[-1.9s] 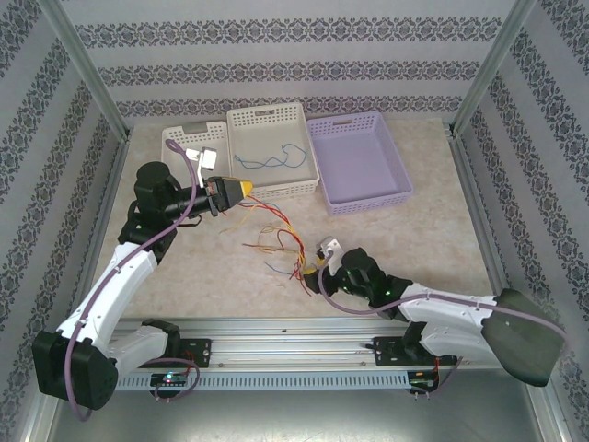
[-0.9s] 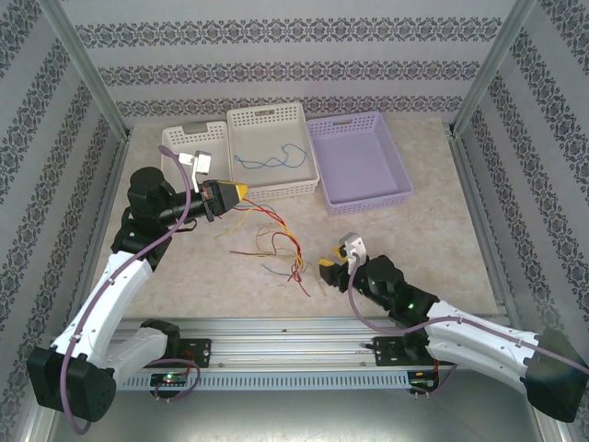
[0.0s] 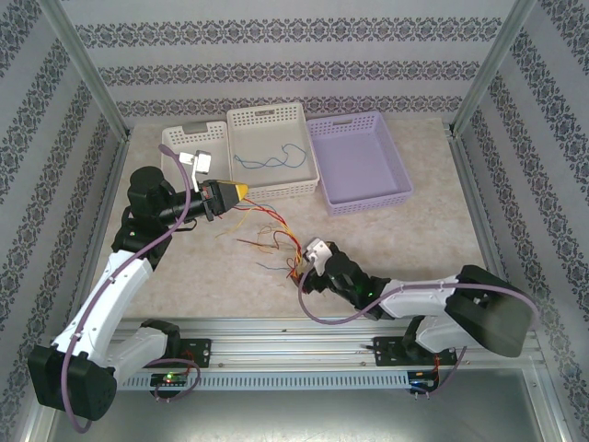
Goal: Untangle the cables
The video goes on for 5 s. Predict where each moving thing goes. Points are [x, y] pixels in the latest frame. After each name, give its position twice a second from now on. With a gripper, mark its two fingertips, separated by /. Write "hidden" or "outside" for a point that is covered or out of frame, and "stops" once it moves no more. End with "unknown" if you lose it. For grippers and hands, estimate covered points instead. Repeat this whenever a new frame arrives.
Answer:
tangled cable bundle: [271, 237] [276, 237] [277, 226] [261, 231] [254, 245] [260, 246] [260, 240] [260, 235] [258, 235] [255, 243] [254, 249]
red cable: [276, 248] [287, 248] [291, 238] [265, 242] [253, 255] [267, 256] [271, 253] [275, 250] [300, 246] [359, 242] [379, 215]
yellow cable: [283, 248] [286, 246] [292, 232] [282, 240] [278, 260] [286, 264] [279, 258] [273, 251] [270, 250] [270, 260] [274, 264]
yellow cable: [268, 231] [273, 231] [277, 224] [262, 233] [253, 245] [260, 244] [261, 240] [262, 236] [260, 236] [253, 245] [251, 251]
robot's left gripper: [246, 187]/[247, 187] [246, 187]/[247, 187] [234, 184]/[234, 184] [208, 198]/[209, 198] [228, 211]/[229, 210] [237, 205]/[238, 204] [248, 201]/[248, 201] [248, 200]/[248, 200] [242, 200]/[242, 199] [224, 197]/[225, 197] [224, 213]/[226, 214]
robot's right gripper: [295, 269]/[317, 249] [304, 249]/[304, 249] [349, 237]/[349, 237] [392, 237]/[392, 237] [329, 254]/[343, 248] [279, 272]/[290, 257] [261, 264]/[280, 251] [263, 249]/[282, 239] [285, 231]/[285, 231] [357, 231]/[357, 231] [382, 228]/[382, 228]

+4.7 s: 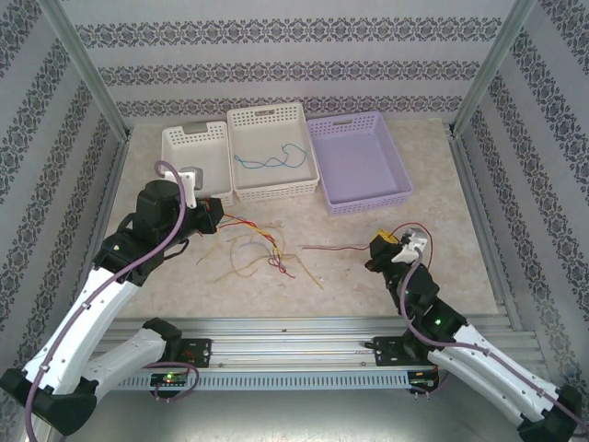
red cable: [382, 240] [377, 198] [372, 156] [375, 125] [364, 143] [355, 161] stops
yellow cable: [271, 263] [276, 265] [281, 266] stops
robot's left gripper: [219, 202]/[221, 202] [226, 216]/[228, 216] stops
robot's right gripper: [377, 231]/[377, 231] [381, 205]/[381, 205] [367, 139]/[368, 139] [375, 109]/[375, 109] [357, 142]/[357, 142] [347, 164]/[355, 162] [339, 156]/[358, 155] [297, 255]/[310, 246] [287, 267]/[298, 256] [285, 267]/[293, 259] [288, 260]/[289, 260]

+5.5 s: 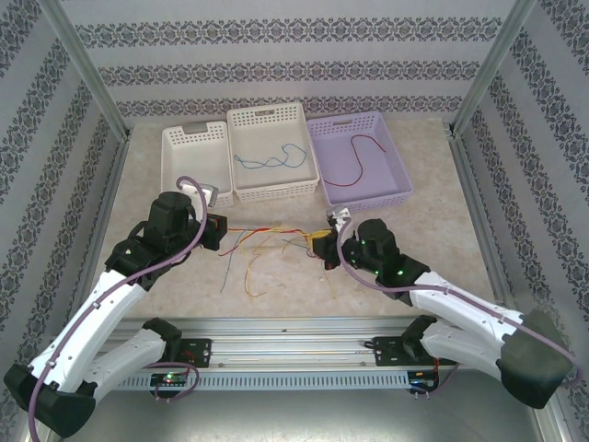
tangled cable bundle: [269, 244] [272, 239] [281, 235] [273, 242] [280, 243] [283, 245] stops
yellow cable: [296, 250] [329, 256] [370, 251] [396, 240] [339, 197] [258, 145] [225, 152] [217, 166] [215, 182] [214, 196] [214, 201]
yellow cable: [275, 253] [301, 255] [316, 245] [301, 256] [307, 257] [308, 259] stops
robot's left gripper: [222, 218]/[223, 219] [190, 210]/[192, 210] [190, 213]/[192, 213] [189, 215]/[191, 215] [199, 214]/[200, 214] [207, 217]/[208, 218] [207, 216]/[208, 216] [207, 216]/[209, 216] [208, 217]/[209, 217] [209, 217]/[210, 217] [213, 219]/[214, 219]
robot's right gripper: [312, 237]/[312, 237] [355, 240]/[355, 240] [401, 234]/[401, 234] [413, 226]/[413, 226] [358, 195]/[358, 195] [275, 131]/[275, 131] [233, 129]/[233, 129] [223, 159]/[223, 159] [224, 160]/[224, 160] [220, 165]/[228, 164] [224, 163]/[237, 161]

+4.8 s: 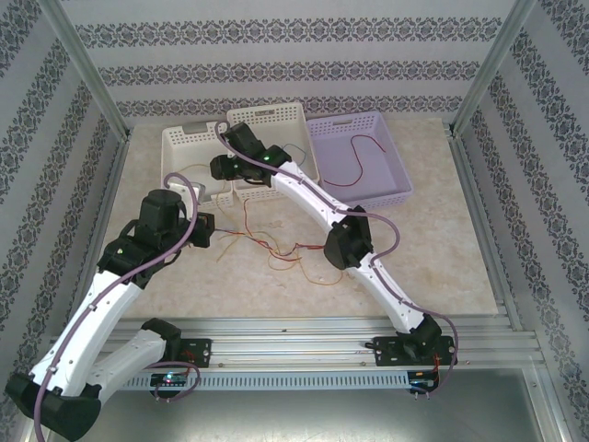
tangled cable bundle: [286, 247] [287, 247] [289, 245] [291, 241] [293, 237] [289, 235] [280, 234] [266, 226] [246, 219] [246, 227] [262, 239]
yellow cable: [311, 262] [313, 262] [318, 257] [329, 246] [339, 235] [367, 224] [393, 218] [394, 218] [392, 217] [391, 223] [354, 236]
robot's left gripper: [211, 218]/[212, 218] [212, 218]/[214, 219] [213, 219]/[215, 219] [212, 218]/[213, 218] [209, 219]/[211, 219] [199, 218]/[201, 218] [178, 213]/[180, 213] [138, 202]/[141, 202] [104, 201]/[106, 201] [112, 201]/[114, 201] [175, 206]/[177, 206]
robot's right gripper: [217, 168]/[229, 167] [260, 159]/[276, 155] [297, 250]/[311, 244] [295, 257]/[297, 256] [367, 206]/[367, 206] [431, 199]/[431, 199] [464, 204]/[464, 204] [470, 206]/[470, 206] [474, 207]/[474, 207] [474, 215]/[474, 215] [391, 209]/[399, 212]

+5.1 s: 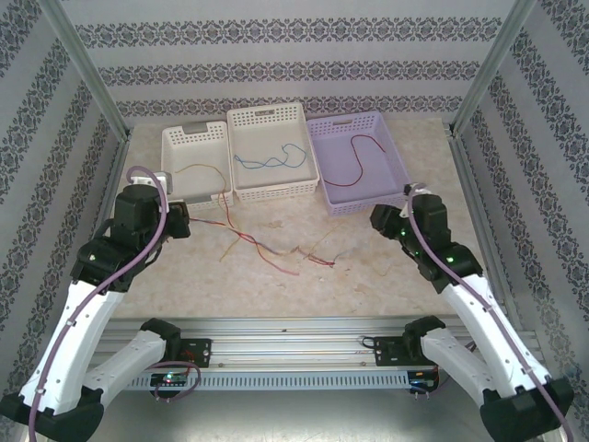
tangled cable bundle: [265, 241] [265, 249] [267, 249] [271, 253] [270, 249] [250, 241] [214, 237] [198, 230] [181, 233] [216, 243] [247, 261]
yellow cable: [345, 239] [307, 247] [298, 246] [288, 255] [333, 239] [379, 239] [378, 244] [378, 248] [367, 246] [353, 236] [324, 226]
robot's left gripper: [180, 207]/[182, 207] [187, 207]/[189, 207] [195, 209]/[197, 209] [214, 212]/[216, 212] [204, 215]/[206, 215] [134, 213]/[136, 213] [78, 214]/[80, 214] [63, 202]/[66, 201] [67, 194]/[70, 194] [150, 194]/[152, 194] [228, 216]/[246, 222]
robot's right gripper: [377, 209]/[390, 213] [332, 231]/[351, 229] [310, 232]/[330, 230] [286, 243]/[302, 238] [341, 212]/[341, 212] [457, 232]/[457, 232] [460, 246]/[460, 246] [465, 250]/[465, 250] [468, 253]/[468, 253] [432, 223]/[432, 223] [365, 209]/[365, 209]

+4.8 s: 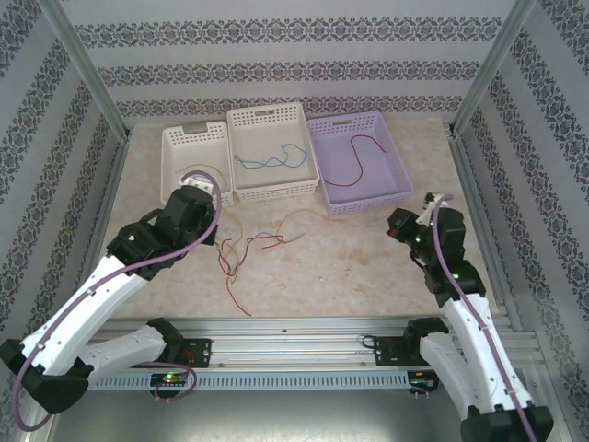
tangled cable bundle: [244, 259] [251, 263] [257, 267] [259, 268] [268, 276] [284, 297] [284, 296] stops
yellow cable: [331, 225] [313, 228] [299, 230] [298, 233] [296, 236] [293, 231] [277, 203] [228, 132] [182, 100] [185, 99] [196, 149]
robot's left gripper: [200, 211]/[209, 213] [257, 213]/[288, 226] [281, 206]/[309, 219] [286, 205]/[309, 222] [291, 200]/[304, 212] [297, 210]/[303, 217] [277, 182]/[277, 182] [214, 105]/[215, 105] [149, 49]/[149, 49] [156, 51]/[156, 51] [173, 106]/[173, 106]
robot's right gripper: [393, 212]/[393, 212] [338, 208]/[338, 208] [321, 211]/[321, 211] [320, 213]/[320, 213] [312, 221]/[312, 221] [311, 217]/[311, 217] [314, 218]/[324, 211] [284, 279]/[297, 263] [280, 292]/[294, 274] [280, 286]/[294, 267] [287, 290]/[301, 272]

